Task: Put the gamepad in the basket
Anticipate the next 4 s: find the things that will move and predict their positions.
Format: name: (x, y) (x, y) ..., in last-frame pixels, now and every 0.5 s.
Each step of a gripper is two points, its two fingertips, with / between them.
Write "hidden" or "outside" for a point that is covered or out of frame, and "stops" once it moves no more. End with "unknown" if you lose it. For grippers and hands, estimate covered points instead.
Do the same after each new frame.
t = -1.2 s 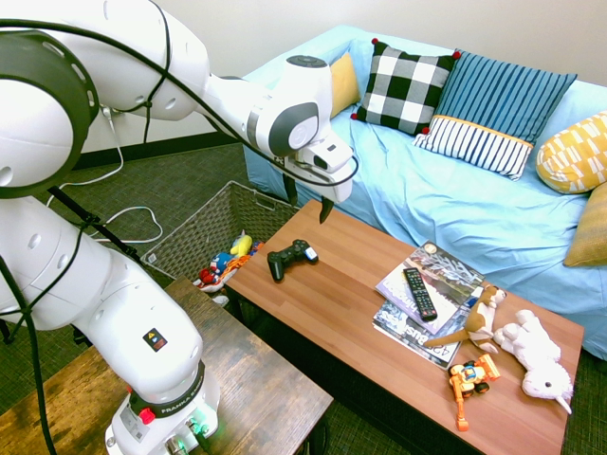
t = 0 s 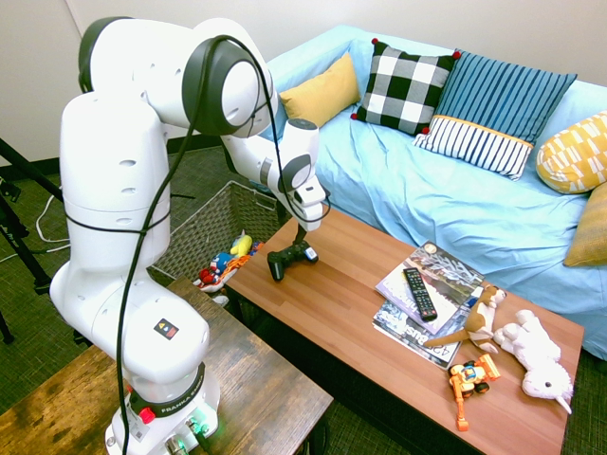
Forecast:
black gamepad: (291, 258) (291, 258) (291, 258) (292, 256) (281, 230) (254, 196) (243, 203) (228, 227) (222, 237)
gripper: (299, 243)/(285, 226) (302, 257)/(289, 241) (302, 262)/(289, 246) (300, 261)/(290, 249) (304, 240)/(292, 230) (263, 195)/(249, 190) (255, 201)/(242, 197) (236, 228)/(225, 222) (232, 239)/(221, 232)

